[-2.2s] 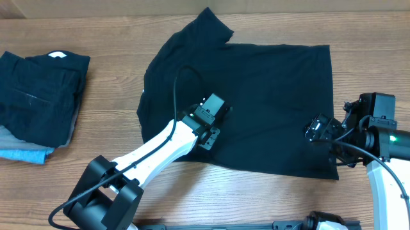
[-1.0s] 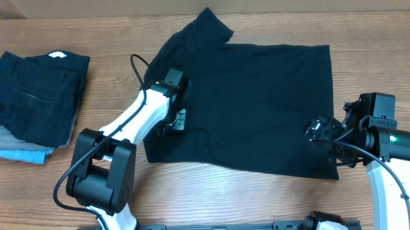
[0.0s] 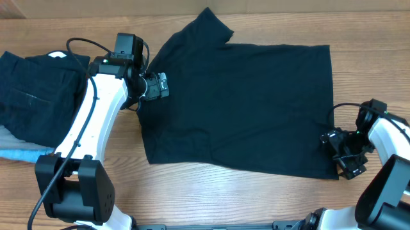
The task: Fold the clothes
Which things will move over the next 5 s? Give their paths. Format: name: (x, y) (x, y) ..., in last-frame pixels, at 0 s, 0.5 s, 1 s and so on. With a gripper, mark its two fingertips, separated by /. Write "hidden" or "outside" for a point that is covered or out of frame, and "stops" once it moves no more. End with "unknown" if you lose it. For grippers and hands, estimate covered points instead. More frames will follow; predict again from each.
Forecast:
black T-shirt: (241, 102) (241, 102) (241, 102) (241, 102) (241, 102) (241, 102) (239, 93) (237, 84) (233, 89) stops
robot's left gripper: (135, 101)/(164, 92) (134, 106)/(164, 96) (131, 111)/(162, 101) (140, 163)/(167, 151) (147, 179)/(164, 171) (153, 162)/(154, 162) (148, 138)/(148, 138) (141, 108)/(143, 107) (139, 127)/(152, 122) (152, 156)/(166, 150) (157, 159)/(158, 159)
robot's right gripper: (325, 149)/(342, 176) (325, 156)/(341, 183) (322, 154)/(335, 182) (328, 165)/(329, 167) (329, 165)/(329, 167) (329, 166)/(329, 166) (328, 147)/(328, 147) (332, 123)/(332, 123) (334, 118)/(334, 118) stops

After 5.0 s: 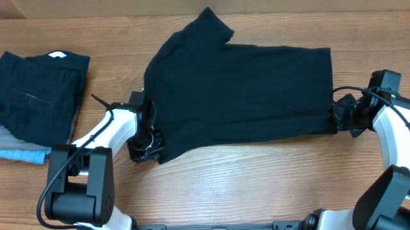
black T-shirt: (233, 89) (233, 89) (233, 89) (235, 86) (237, 82) (238, 79) stops
robot's left gripper: (157, 159)/(158, 159) (146, 155)/(169, 148) (154, 155)/(162, 153) (154, 130)/(154, 130) (149, 105)/(150, 103) (148, 94)/(148, 94) (143, 89)/(158, 81) (159, 91)/(161, 90) (161, 92)/(164, 93) (160, 93)/(164, 93) (156, 90)/(172, 92)
robot's right gripper: (334, 118)/(334, 118) (334, 118)/(334, 118) (334, 118)/(334, 118) (334, 118)/(334, 118) (328, 107)/(328, 107) (331, 112)/(331, 112) (335, 98)/(344, 109) (327, 119)/(327, 120) (316, 124)/(316, 124) (315, 98)/(315, 98) (300, 97)/(300, 97)

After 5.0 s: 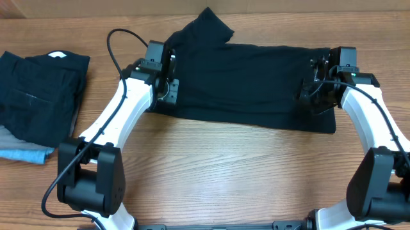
robot's left gripper: (156, 90)/(172, 92) (155, 92)/(170, 95) (152, 95)/(168, 97) (156, 106)/(164, 106) (153, 83)/(154, 83) (153, 70)/(160, 69) (156, 71)/(159, 70) (163, 95)/(166, 94) (161, 97)/(167, 96) (161, 84)/(167, 83) (164, 77)/(171, 76)
robot's right gripper: (300, 97)/(300, 97) (297, 103)/(297, 103) (296, 108)/(296, 108) (296, 107)/(297, 108) (297, 108)/(297, 108) (291, 104)/(300, 107) (277, 100)/(281, 100) (254, 111)/(254, 111) (254, 102)/(254, 102) (272, 94)/(272, 94) (289, 101)/(289, 101)

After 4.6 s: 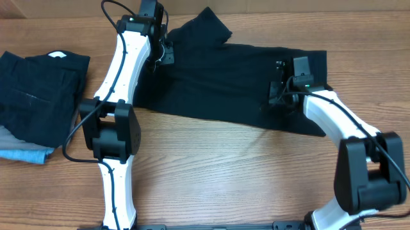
black T-shirt: (234, 79) (234, 79) (234, 79) (234, 79) (234, 80) (234, 80) (232, 80) (230, 84) (229, 90) (228, 96) (227, 102)
robot's left gripper: (161, 67)/(167, 66) (166, 77)/(174, 76) (164, 79)/(172, 79) (163, 79)/(173, 78) (147, 75)/(162, 73) (139, 110)/(151, 107) (134, 126)/(146, 124) (132, 99)/(145, 97) (157, 100)/(157, 100) (149, 130)/(149, 130) (146, 94)/(150, 94)
robot's right gripper: (277, 92)/(277, 93) (303, 102)/(303, 102) (294, 102)/(294, 102) (304, 107)/(304, 107) (312, 90)/(332, 102) (307, 95)/(328, 110) (314, 106)/(319, 108) (312, 111)/(312, 111) (310, 116)/(310, 116) (312, 133)/(312, 133) (317, 100)/(325, 106)

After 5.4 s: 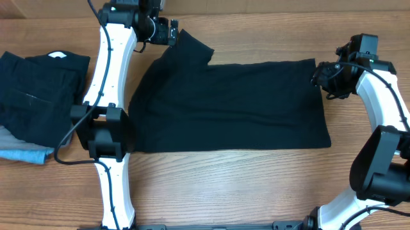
black T-shirt: (227, 102) (227, 102) (227, 102) (227, 102) (227, 102) (226, 102) (226, 100) (226, 100) (226, 108) (224, 116) (222, 119)
robot's left gripper: (148, 34)/(177, 35) (166, 41)/(187, 49) (163, 45)/(179, 49) (159, 48)/(178, 51) (158, 49)/(178, 53) (168, 51)/(168, 51) (158, 41)/(159, 41) (154, 49)/(154, 49) (156, 69)/(156, 69) (149, 92)/(149, 92) (147, 114)/(147, 114)
robot's right gripper: (312, 79)/(328, 88) (311, 80)/(327, 89) (307, 69)/(333, 78) (292, 64)/(311, 62) (300, 65)/(321, 67) (305, 66)/(313, 67) (310, 62)/(310, 62) (310, 68)/(310, 68) (310, 80)/(310, 80) (309, 98)/(309, 98) (312, 111)/(312, 111)

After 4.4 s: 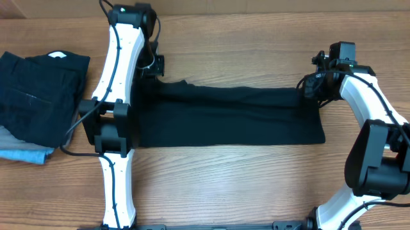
black T-shirt: (225, 115) (223, 119) (221, 122) (219, 123) (219, 124) (219, 124) (218, 123) (218, 123) (218, 123) (218, 123) (217, 127)
robot's left gripper: (151, 85)/(152, 85) (147, 109)/(147, 109) (145, 120)/(145, 120) (146, 123)/(146, 123) (145, 129)/(145, 129) (120, 123)/(145, 122) (164, 93)/(164, 93) (171, 109)/(173, 109) stops
robot's right gripper: (309, 92)/(309, 92) (310, 108)/(310, 108) (310, 122)/(310, 122) (307, 127)/(307, 127) (307, 129)/(307, 129) (309, 121)/(334, 131) (274, 107)/(274, 107) (240, 113)/(240, 113) (246, 144)/(246, 144) (239, 116)/(239, 116) (242, 141)/(242, 141)

